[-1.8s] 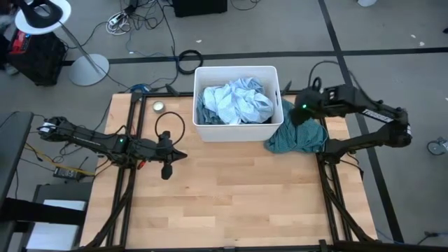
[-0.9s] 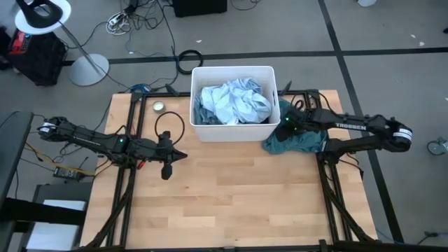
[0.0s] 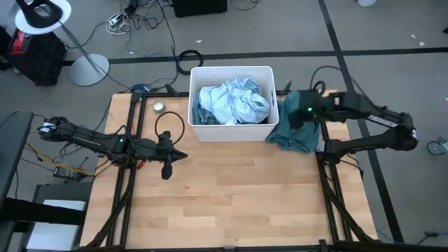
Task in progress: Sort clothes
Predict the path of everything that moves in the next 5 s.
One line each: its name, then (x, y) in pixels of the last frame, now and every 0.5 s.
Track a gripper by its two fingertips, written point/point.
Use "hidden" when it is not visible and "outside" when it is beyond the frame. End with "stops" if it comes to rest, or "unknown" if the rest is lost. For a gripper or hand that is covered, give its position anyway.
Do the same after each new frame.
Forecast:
teal dotted shirt: (294, 123) (298, 112) (300, 85) (302, 65) (294, 67) (276, 83) (258, 98) (252, 107) (253, 112) stops
robot's right gripper: (299, 113)/(299, 112) (309, 84)/(309, 84) (312, 39)/(312, 39) outside outside outside (251, 43)/(251, 43) (237, 90)/(237, 90) (231, 112)/(232, 111) (227, 111)/(231, 106) (238, 94)/(243, 88)

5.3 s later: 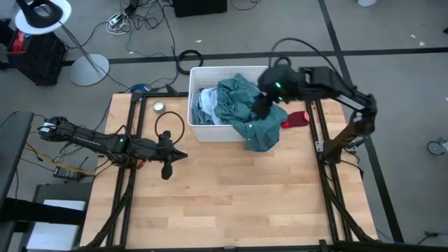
teal dotted shirt: (251, 112) (251, 112) (251, 112) (251, 112) (251, 112) (251, 112) (248, 111) (245, 104) (244, 93) (241, 99) (240, 101)
robot's right gripper: (253, 97)/(259, 90) (277, 122)/(284, 114) (281, 140)/(287, 135) (275, 143)/(281, 138) (270, 144)/(275, 139) (270, 137)/(270, 137) (259, 127)/(259, 127) (251, 79)/(251, 79) (236, 49)/(236, 49) (224, 63)/(224, 63) (223, 97)/(223, 97)

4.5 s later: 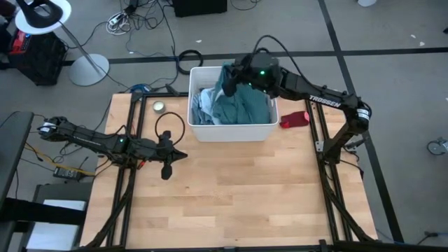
red sock: (295, 120) (295, 120) (295, 120) (295, 120) (295, 120) (295, 120) (295, 120) (295, 120) (294, 120) (292, 119) (296, 105)
robot's right gripper: (224, 63)/(224, 63) (223, 97)/(223, 97) (218, 109)/(219, 108) (217, 102)/(221, 99) (234, 94)/(239, 89) (275, 88)/(282, 84) (294, 103)/(302, 101) (290, 119)/(297, 120) (284, 122)/(291, 123) (287, 123)/(288, 123) (293, 114)/(293, 114)

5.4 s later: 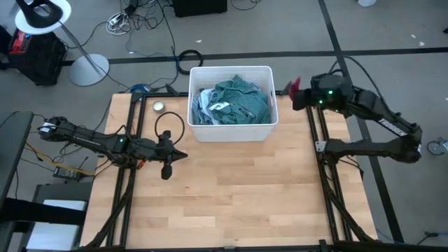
red sock: (295, 90) (261, 90) (233, 85) (228, 103) stops
robot's left gripper: (187, 156)/(187, 156) (188, 156)/(188, 156) (187, 156)/(187, 156) (187, 156)/(187, 156) (187, 156)/(187, 156) (188, 153)/(188, 153) (187, 154)/(187, 154) (187, 150)/(187, 150) (179, 148)/(179, 148) (176, 148)/(176, 148) (175, 151)/(175, 151)
robot's right gripper: (296, 93)/(296, 93) (265, 92)/(265, 92) (235, 89)/(236, 88) (235, 91)/(239, 87) (239, 106)/(243, 101) (254, 131)/(256, 126) (268, 158)/(269, 152) (267, 169)/(267, 163) (269, 168)/(268, 162) (270, 167)/(269, 161) (271, 161)/(270, 155)

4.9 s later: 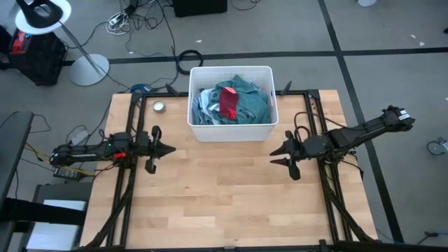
robot's right gripper: (270, 162)/(270, 156) (276, 154)/(275, 148) (276, 152)/(276, 147) (276, 157)/(276, 151) (275, 156)/(275, 150) (275, 148)/(276, 143) (275, 144)/(277, 138) stops

